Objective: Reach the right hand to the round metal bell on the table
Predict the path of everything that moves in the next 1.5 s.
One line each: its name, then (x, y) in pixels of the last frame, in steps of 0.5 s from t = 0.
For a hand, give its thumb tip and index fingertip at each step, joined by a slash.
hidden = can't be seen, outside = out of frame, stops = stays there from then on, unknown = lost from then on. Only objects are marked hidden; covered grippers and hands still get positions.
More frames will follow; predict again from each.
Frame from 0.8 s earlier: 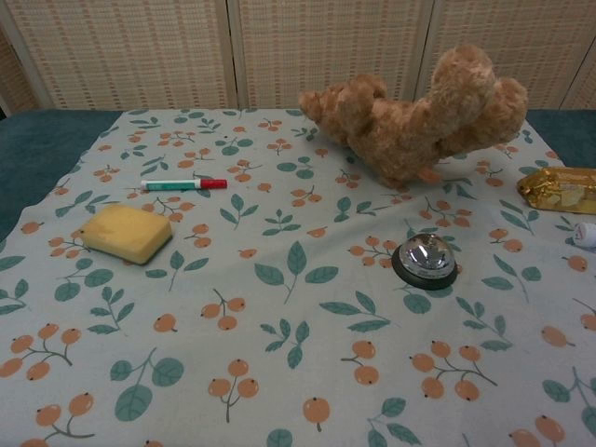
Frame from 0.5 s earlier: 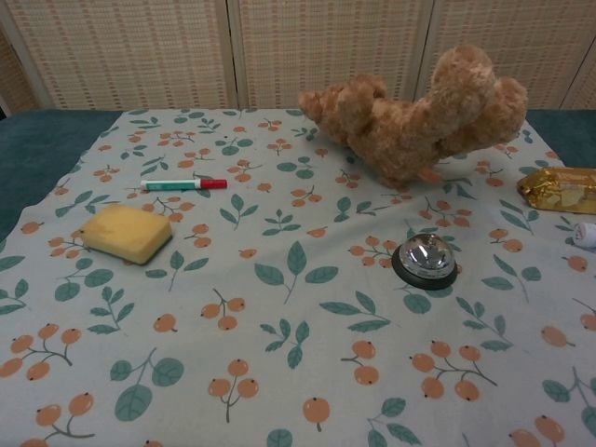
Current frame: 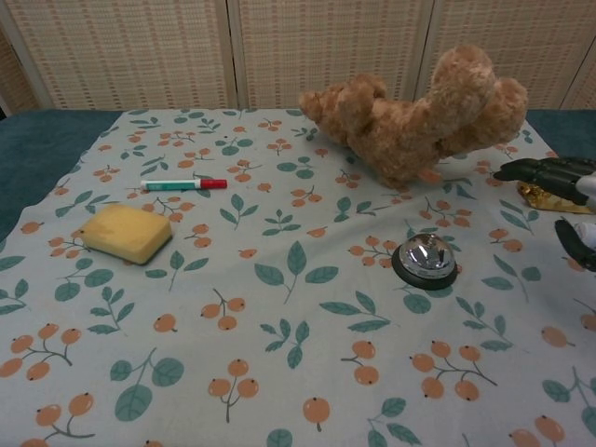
robot hand: (561, 223)/(495, 175) (435, 246)/(381, 206) (400, 259)/(359, 224) (457, 214)/(405, 172)

